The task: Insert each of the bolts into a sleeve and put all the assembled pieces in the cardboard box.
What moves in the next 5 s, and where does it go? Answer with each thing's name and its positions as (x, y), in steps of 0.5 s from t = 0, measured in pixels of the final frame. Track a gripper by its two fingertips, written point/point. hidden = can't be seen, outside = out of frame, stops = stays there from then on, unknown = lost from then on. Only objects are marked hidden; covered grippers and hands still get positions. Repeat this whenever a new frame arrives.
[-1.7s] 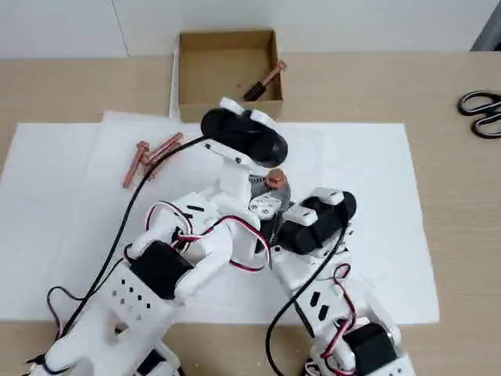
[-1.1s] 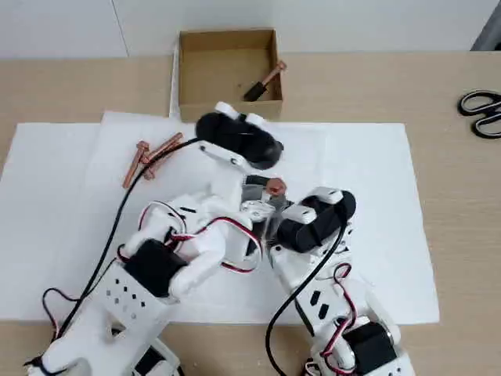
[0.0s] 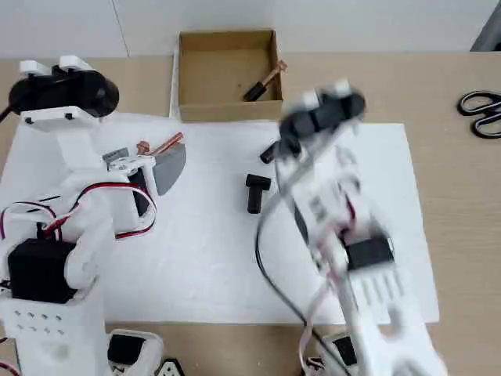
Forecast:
left gripper: (127, 149)/(184, 144) (130, 166)/(184, 161) (132, 177)/(184, 172) (132, 177)/(184, 172) (132, 177)/(184, 172) (132, 177)/(184, 172) (94, 179)/(147, 172) (72, 186)/(123, 178) (50, 194)/(99, 184) (45, 196)/(94, 186) (57, 183)/(104, 179)
right gripper: (279, 143)/(295, 138) (253, 103)/(268, 98) (236, 81)/(251, 76) (235, 81)/(256, 75) (239, 60)/(270, 54) (238, 125)/(273, 118) (240, 166)/(269, 159) (242, 180)/(266, 174) (245, 193)/(263, 190) (245, 191)/(261, 188) (258, 177)/(274, 174)

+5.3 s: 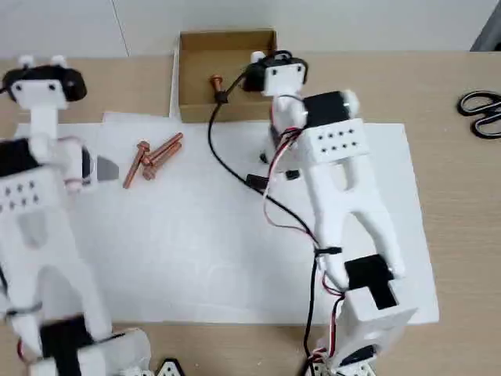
copper bolt: (135, 164) (135, 164) (131, 163) (123, 161) hidden hidden hidden (98, 152) (135, 152) (181, 147) (218, 142)
black sleeve: hidden hidden hidden hidden hidden hidden hidden hidden (287, 150) (287, 188) (276, 207)
left gripper: (74, 164)/(118, 168) (112, 143)/(149, 153) (113, 148)/(146, 152) (112, 154)/(142, 155) (122, 154)/(140, 156) (120, 147)/(131, 149) (96, 138)/(108, 139) (90, 144)/(105, 144) (126, 147)/(143, 148) (173, 143)/(189, 143) (210, 137)/(226, 136)
right gripper: (278, 161)/(294, 157) (287, 158)/(302, 155) (287, 158)/(302, 155) (287, 158)/(302, 155) (287, 158)/(302, 155) (287, 158)/(302, 155) (277, 154)/(293, 149) (267, 144)/(284, 138) (278, 157)/(297, 149) (278, 194)/(297, 186) (270, 214)/(287, 206)

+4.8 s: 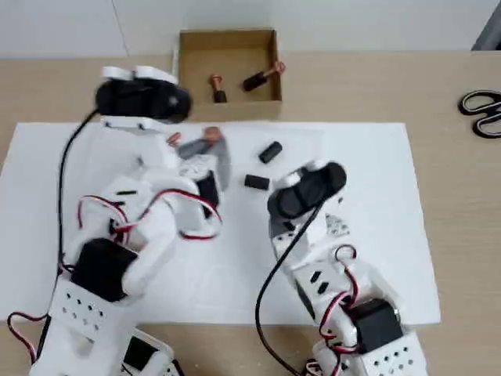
copper bolt: (212, 144) (227, 138) (241, 132) (253, 139) (262, 150) (269, 159) (272, 168) (272, 179) (272, 192) (272, 205) hidden
left gripper: (204, 140)/(220, 139) (219, 133)/(235, 132) (234, 125)/(250, 125) (245, 132)/(261, 133) (255, 145)/(271, 147) (262, 153)/(278, 155) (264, 161)/(280, 164) (259, 169)/(282, 174) (250, 176)/(284, 185) (242, 183)/(287, 196) (130, 170)/(179, 175)
right gripper: (271, 213)/(288, 205) (268, 214)/(286, 207) (264, 216)/(283, 209) (264, 216)/(283, 209) (264, 216)/(283, 209) (266, 216)/(284, 209) (265, 216)/(284, 209) (265, 216)/(284, 209) (265, 216)/(284, 209) (265, 216)/(284, 209) (289, 204)/(307, 198)

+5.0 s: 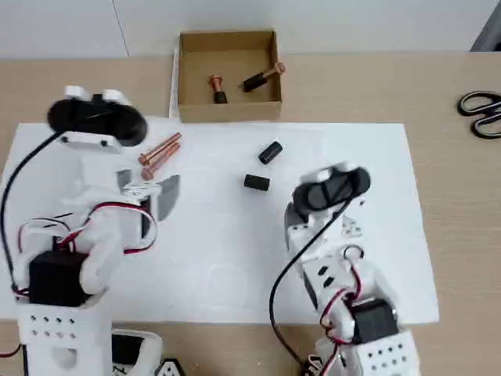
copper bolt: hidden (279, 81) hidden hidden (224, 89) stops
black sleeve: hidden (279, 92) hidden hidden hidden hidden (237, 95) stops
left gripper: (130, 170)/(179, 175) (112, 175)/(161, 177) (103, 187)/(150, 185) (103, 189)/(151, 187) (104, 196)/(152, 194) stops
right gripper: (289, 204)/(307, 198) (269, 99)/(287, 92) (245, 63)/(260, 58) (234, 77)/(250, 72) (227, 85)/(252, 81) (235, 116)/(263, 110) (243, 147)/(275, 139) (243, 175)/(266, 158) (246, 182)/(263, 166) (248, 185)/(262, 171) (251, 188)/(261, 175)

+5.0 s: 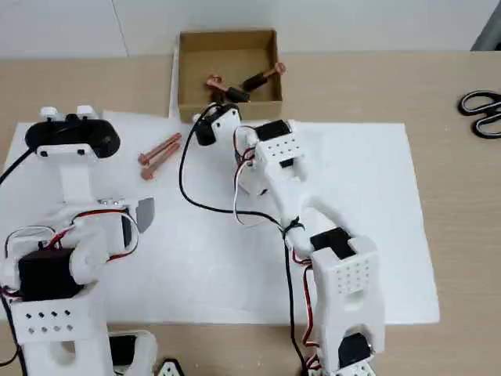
copper bolt: (159, 149) (159, 149) (159, 149) (159, 149) (159, 149) (159, 148) (158, 146) (158, 145) (160, 132) (162, 112) (164, 93)
copper bolt: (160, 161) (160, 161) (160, 161) (160, 161) (160, 161) (160, 160) (159, 158) (158, 155) (154, 152) (147, 149) (140, 145)
left gripper: (106, 199)/(153, 197) (106, 199)/(153, 197) (106, 199)/(154, 198) (106, 201)/(154, 200) (107, 202)/(155, 202) (114, 190)/(156, 193) (125, 171)/(157, 179) (136, 152)/(159, 165) (139, 143)/(156, 156) (135, 141)/(150, 151) (132, 138)/(143, 147)
right gripper: (251, 188)/(261, 175) (270, 175)/(283, 168) (276, 184)/(291, 179) (276, 189)/(291, 184) (277, 189)/(292, 185) (282, 186)/(297, 182) (289, 181)/(304, 177) (296, 176)/(311, 173) stops

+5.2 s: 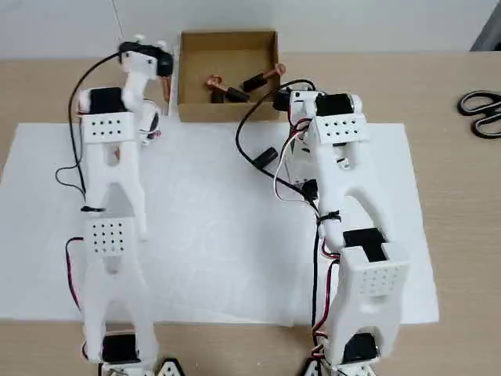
copper bolt: (165, 85) (156, 86) (151, 86) hidden hidden hidden (108, 120) hidden (106, 120) stops
copper bolt: (137, 144) (137, 144) (138, 144) hidden hidden hidden (156, 190) (153, 184) hidden hidden (186, 153)
left gripper: (131, 137)/(141, 145) (129, 140)/(139, 148) (131, 143)/(142, 151) (139, 146)/(150, 153) (147, 149)/(157, 156) (151, 161)/(162, 168) (148, 182)/(160, 189) (146, 165)/(157, 172) (151, 161)/(163, 168) (142, 184)/(155, 191) (135, 201)/(147, 208)
right gripper: (298, 174)/(314, 172) (296, 174)/(312, 172) (295, 174)/(311, 172) (295, 174)/(311, 172) (295, 174)/(311, 172) (295, 174)/(311, 172) (295, 174)/(311, 172) (295, 174)/(311, 172) (295, 174)/(311, 172) (291, 175)/(307, 172) (288, 175)/(304, 172)

